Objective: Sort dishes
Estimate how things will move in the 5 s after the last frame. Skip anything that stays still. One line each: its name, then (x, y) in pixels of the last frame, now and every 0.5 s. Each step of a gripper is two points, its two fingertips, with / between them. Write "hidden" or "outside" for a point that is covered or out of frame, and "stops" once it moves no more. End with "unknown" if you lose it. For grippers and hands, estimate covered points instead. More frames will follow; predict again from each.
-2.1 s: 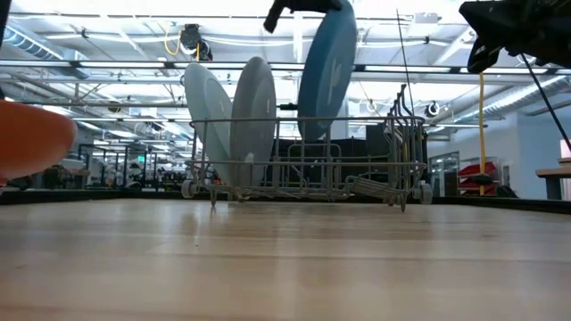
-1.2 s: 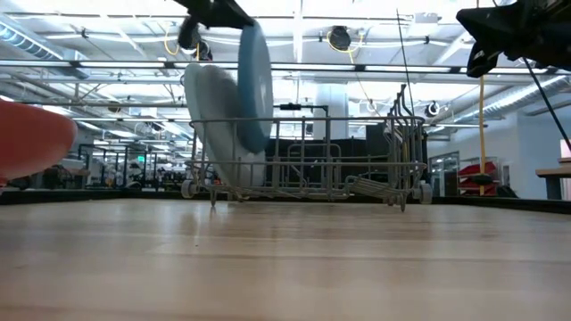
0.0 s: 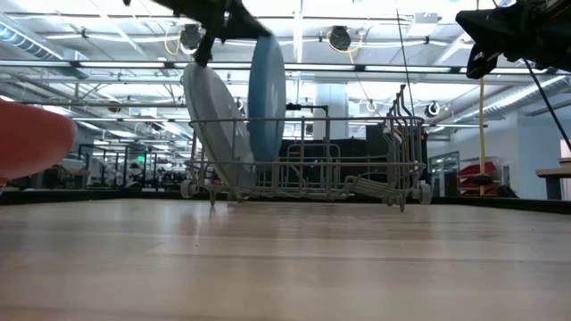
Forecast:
blue plate: (267, 101) (265, 120) (267, 122) (267, 123) (268, 123) (268, 123) (263, 123) (248, 126) (236, 129) stops
robot's left gripper: (269, 37)/(269, 37) (269, 57)/(269, 57) (269, 62)/(270, 59) (269, 55)/(272, 48) outside (280, 1)/(280, 1) (279, 55)/(279, 55) (245, 64)/(245, 64) (232, 29)/(232, 29) outside (34, 20)/outside
robot's right gripper: (457, 16)/(457, 16) (457, 16)/(457, 16) (456, 19)/(456, 19) (456, 19)/(456, 20) (456, 20)/(455, 20) (453, 24)/(453, 24) (454, 23)/(453, 24) (454, 23)/(453, 24) (453, 27)/(452, 27) (450, 31)/(450, 31) (450, 32)/(450, 32)

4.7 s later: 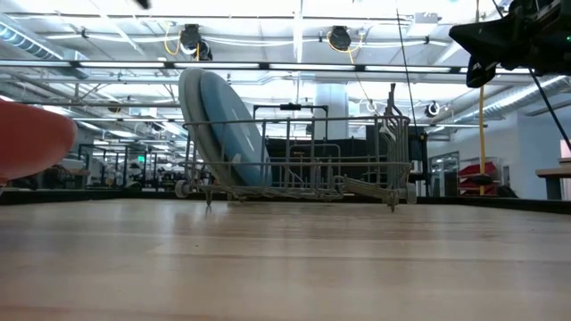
orange bowl: (27, 140) (27, 140) (25, 131) (22, 120) (20, 109) (27, 136) (29, 143) stops
small beige plate: hidden hidden hidden hidden (4, 55) hidden hidden hidden (272, 3) (302, 3) (299, 2)
robot's left gripper: (148, 10)/(141, 2) outside outside outside outside outside outside outside outside outside outside
robot's right gripper: (450, 31)/(450, 31) (450, 31)/(450, 32) (450, 31)/(450, 32) (450, 32)/(450, 32) (450, 32)/(450, 32) (450, 32)/(450, 32) (450, 32)/(450, 32) (460, 4)/(460, 5) outside outside outside

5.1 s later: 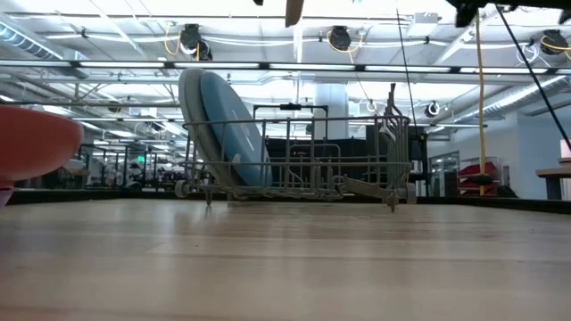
small beige plate: (294, 2) (289, 7) (316, 20) (319, 18) (312, 16) (310, 13) (287, 14) (290, 9) (303, 6) (315, 4) (324, 4)
robot's left gripper: outside (300, 15)/(300, 15) (307, 51)/(307, 51) (303, 51)/(303, 51) (303, 49)/(303, 49) (297, 42)/(297, 40) (277, 18)/(276, 11) (289, 29)/(289, 29) (300, 20)/(300, 20) (307, 2)/(307, 2) (307, 1)/(307, 1)

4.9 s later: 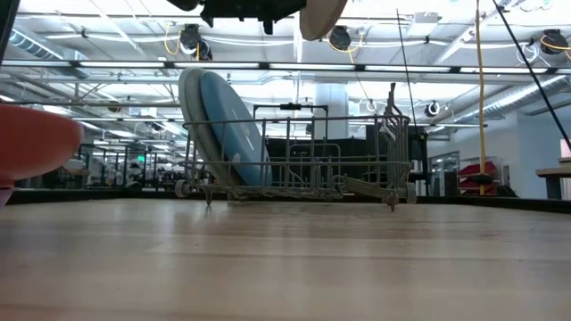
blue plate: (236, 129) (236, 129) (236, 129) (236, 129) (235, 129) (237, 129) (248, 126) (259, 124) (268, 123) (275, 120) (283, 119)
grey plate: (219, 131) (219, 131) (219, 131) (219, 131) (218, 131) (220, 131) (231, 129) (242, 127) (250, 125) (255, 123) (265, 121)
pale green plate: (212, 129) (212, 129) (212, 129) (212, 129) (212, 129) (211, 129) (210, 129) (209, 129) (218, 125) (224, 122) (230, 119)
wire dish rack: (297, 159) (297, 159) (297, 159) (297, 159) (297, 159) (297, 159) (296, 159) (295, 159) (309, 158) (324, 157) (335, 156)
small beige plate: (324, 4) (326, 4) (321, 3) (319, 4) (322, 16) (317, 35) (317, 35) (317, 36) (317, 36) (317, 44) (333, 75)
robot's left gripper: (307, 1)/(307, 1) (305, 4)/outside (293, 0)/outside outside (218, 41)/(225, 32) (188, 77)/(199, 67) (167, 49)/(179, 38) (161, 118)/(174, 113) (189, 154)/(200, 146) (195, 152)/(205, 139) (205, 141)/(214, 125)
robot's right gripper: outside outside outside outside outside (342, 20)/(345, 21) (342, 21)/(345, 22) (341, 20)/(345, 21) (341, 20)/(344, 20) (343, 25)/(347, 25) (371, 49)/(374, 49)

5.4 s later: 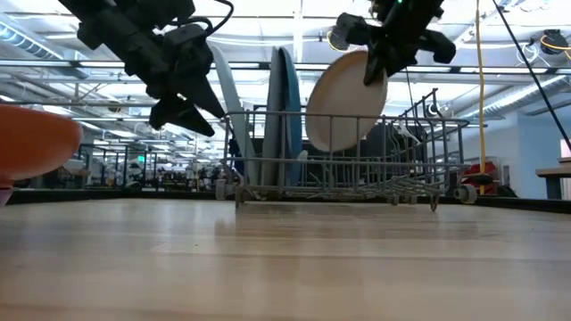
blue plate: (291, 118) (294, 118) (300, 118) (301, 118) (297, 118) (291, 118) (282, 119) (277, 120) (280, 117) stops
grey plate: (274, 119) (277, 119) (280, 119) (282, 119) (281, 119) (278, 120) (270, 121) (263, 121) (262, 117) stops
wire dish rack: (344, 156) (349, 156) (355, 156) stops
small beige plate: (346, 102) (345, 135) (350, 120) (346, 122) (338, 121) (335, 124) (336, 131) (338, 132) (333, 140) (335, 141) (339, 141)
robot's left gripper: (213, 134)/(222, 117) (215, 132)/(223, 115) (218, 130)/(227, 113) (229, 118)/(237, 100) stops
robot's right gripper: (366, 84)/(370, 85) (364, 116)/(368, 116) (361, 100)/(365, 100) (358, 106)/(362, 105) (348, 93)/(352, 93) (348, 99)/(351, 98) (348, 101)/(351, 99) (351, 108)/(354, 106) (343, 117)/(346, 115) (340, 118)/(347, 115) (331, 103)/(346, 99)

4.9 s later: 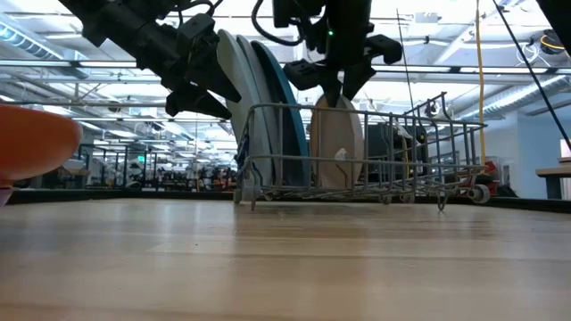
blue plate: (280, 115) (280, 115) (280, 115) (280, 115) (280, 115) (269, 112) (272, 119) (271, 120) (267, 122) stops
grey plate: (261, 115) (261, 115) (261, 115) (261, 115) (261, 115) (248, 112) (252, 121) (250, 122) (245, 124) stops
pale green plate: (245, 111) (245, 111) (245, 111) (245, 111) (245, 111) (236, 110) (238, 116) (237, 119) (233, 121) stops
wire dish rack: (359, 154) (359, 154) (359, 154) (359, 154) (359, 154) (348, 157) stops
robot's left gripper: (231, 117)/(239, 101) (230, 118)/(239, 101) (227, 121)/(235, 105) (227, 121)/(234, 104) (225, 123)/(232, 107) (225, 123)/(232, 109) (225, 123)/(232, 108) (217, 112)/(223, 96) (162, 104)/(156, 80) (76, 125)/(34, 86) (67, 192)/(15, 170)
robot's right gripper: (334, 108)/(345, 104) (335, 63)/(352, 59) (358, 35)/(371, 30) (388, 99)/(387, 89) (387, 140)/(384, 133) (344, 136)/(344, 136) (337, 119)/(337, 116) (326, 60)/(329, 61) (317, 30)/(319, 36) (315, 10)/(317, 19) (314, 12)/(316, 19)

